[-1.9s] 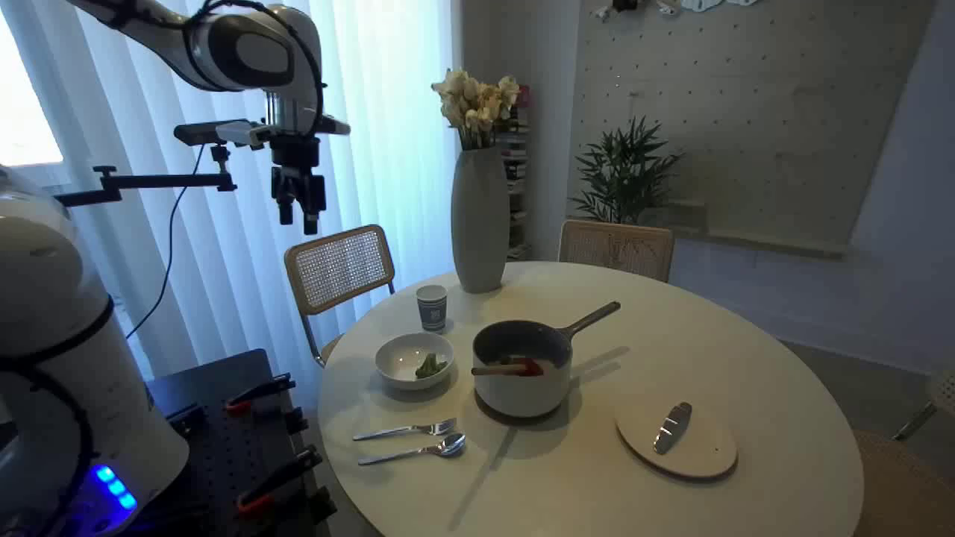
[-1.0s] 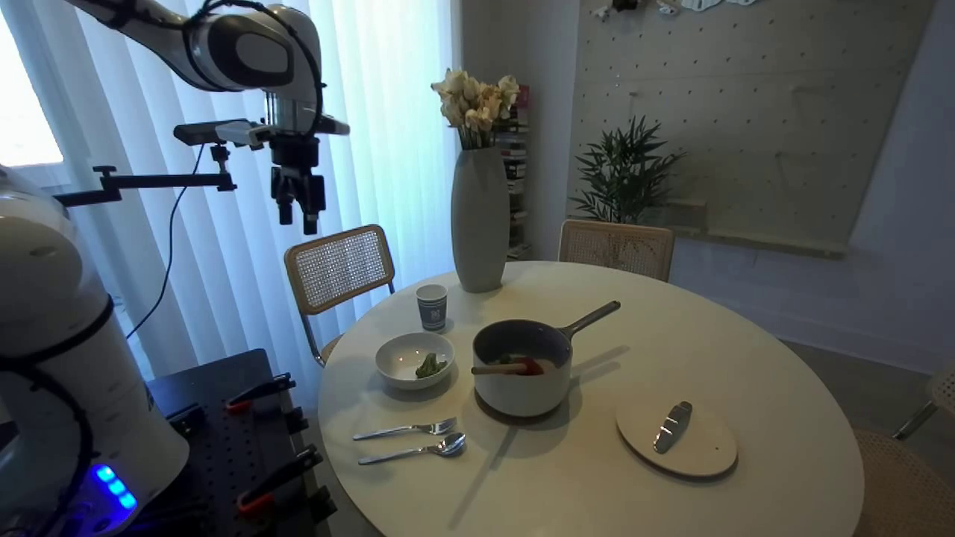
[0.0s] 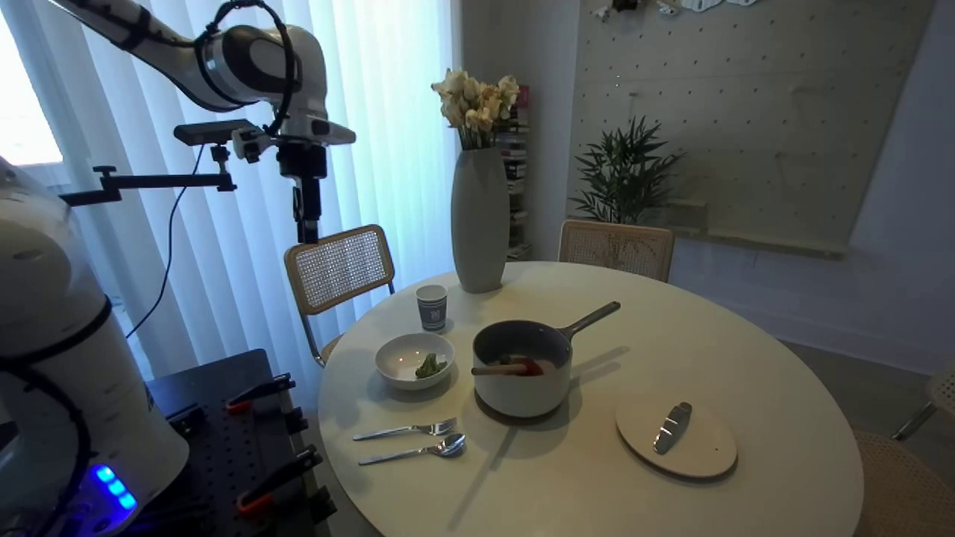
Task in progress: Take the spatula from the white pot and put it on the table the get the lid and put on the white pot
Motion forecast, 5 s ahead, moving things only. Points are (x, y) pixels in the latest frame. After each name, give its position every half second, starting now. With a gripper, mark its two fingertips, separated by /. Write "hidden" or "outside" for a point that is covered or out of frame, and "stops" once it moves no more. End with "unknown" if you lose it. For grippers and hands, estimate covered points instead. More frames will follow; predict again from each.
gripper: (314, 244)/(306, 242) (334, 260)/(326, 258) (374, 283)/(351, 274) (413, 310)/(380, 299) (447, 332)/(410, 321) (474, 351)/(435, 339) (493, 363)/(454, 350) (501, 365)/(462, 353) (501, 375)/(464, 363) (491, 377)/(476, 372) (487, 378)/(479, 376)

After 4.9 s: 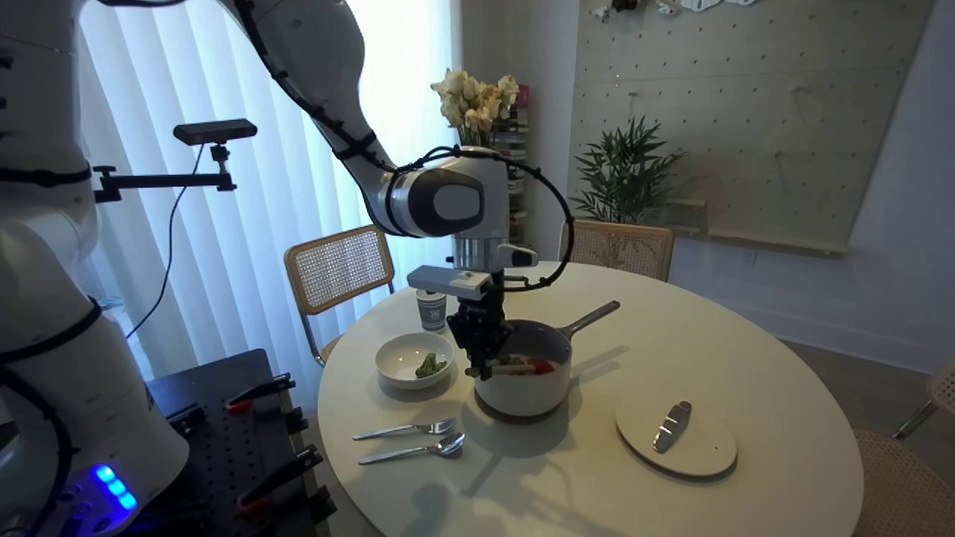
red spatula with wooden handle: (515, 368) (516, 367) (513, 353) (510, 340) (506, 330) (507, 320) (515, 300) (516, 270) (513, 242) (510, 225) (495, 232)
gripper: (486, 378)/(479, 376) (488, 374)/(480, 371) (492, 332)/(484, 330) (500, 301)/(492, 299) (506, 281)/(498, 279) (508, 261)/(500, 260) (512, 234)/(504, 234) (512, 201)/(504, 201) (508, 175)/(500, 176) (502, 146)/(494, 148) (487, 139)/(478, 141)

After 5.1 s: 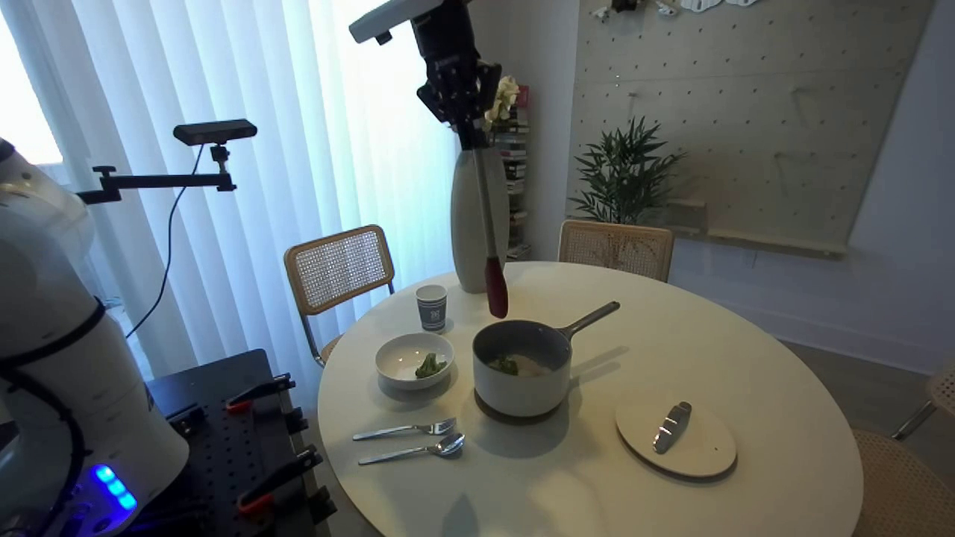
red spatula with wooden handle: (489, 237) (460, 289) (435, 343) (407, 383) (385, 423) (378, 462) (384, 478) (406, 475) (450, 483) (497, 497) (525, 483)
gripper: (481, 146)/(472, 148) (458, 187)/(449, 187) (434, 243)/(426, 240) (406, 290)/(400, 285) (376, 341)/(372, 334) (368, 381)/(365, 374) (379, 401)/(376, 393) (417, 389)/(414, 383) (483, 398)/(478, 392) (547, 420)/(540, 414) (585, 390)/(577, 386)

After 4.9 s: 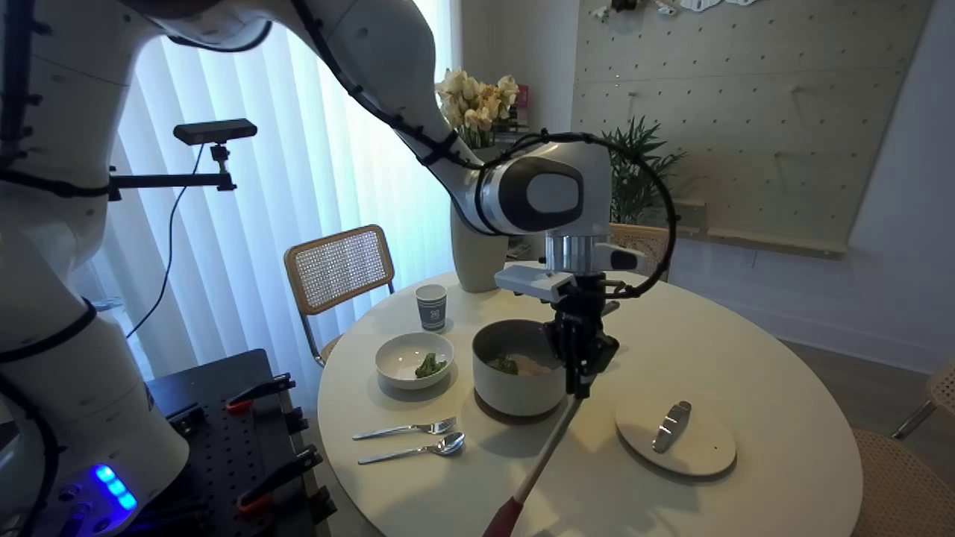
red spatula with wooden handle: (527, 485) (520, 478) (517, 491) (516, 499) stops
gripper: (582, 398)/(574, 394) (576, 388)/(568, 385) (578, 419)/(571, 416) (586, 420)/(577, 416) (605, 403)/(577, 392) (643, 378)/(596, 365) (665, 385)/(612, 367) (665, 389)/(611, 370) (662, 382)/(614, 363) (685, 405)/(632, 386) (705, 419)/(649, 403)

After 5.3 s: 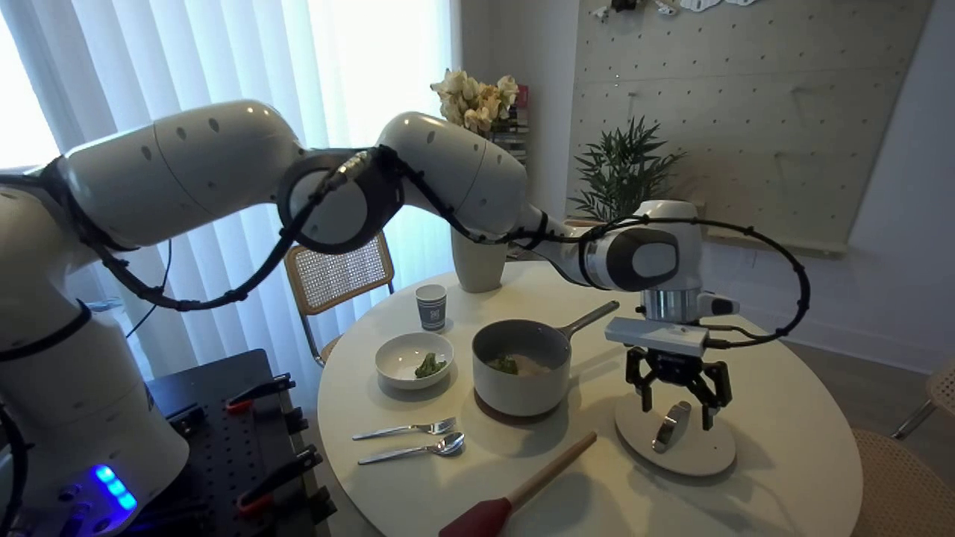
gripper: (706, 427)/(650, 411) (707, 427)/(652, 411) (699, 428)/(647, 411) (690, 433)/(653, 421) (675, 434)/(667, 431) (685, 431)/(652, 420) (700, 397)/(648, 383) (687, 348)/(637, 337) (673, 338)/(625, 326) (685, 357)/(636, 340) (695, 401)/(645, 379)

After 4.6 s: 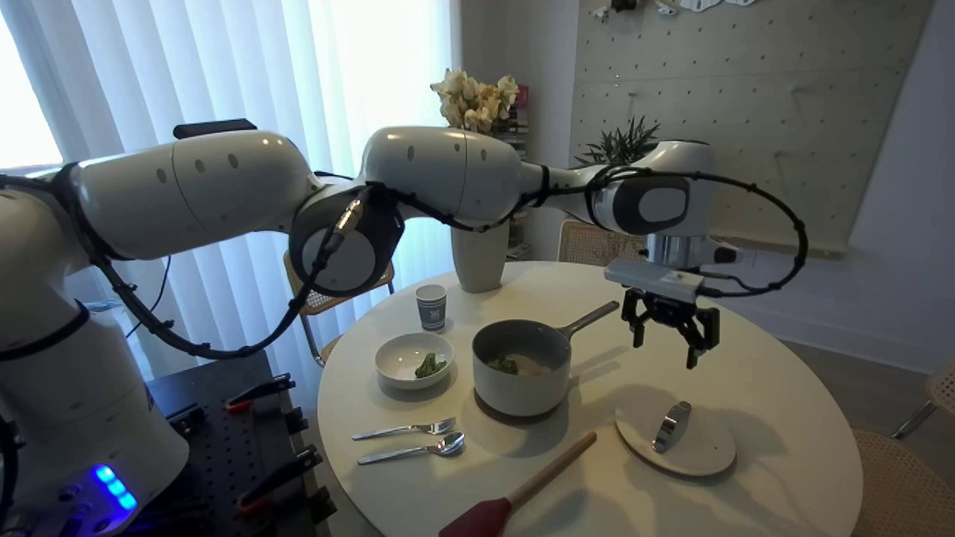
white lid with metal handle: (676, 434) (676, 434) (676, 434) (676, 434) (676, 434) (676, 434) (676, 434) (676, 434) (678, 431) (683, 421) (680, 415)
gripper: (690, 366)/(640, 347) (695, 404)/(645, 383) (701, 411)/(652, 391) (698, 416)/(649, 396) (696, 427)/(646, 405) (695, 434)/(646, 412) (677, 434)/(656, 424) (673, 433)/(660, 426) (674, 431)/(661, 424) (686, 417)/(673, 411) (684, 409)/(671, 403)

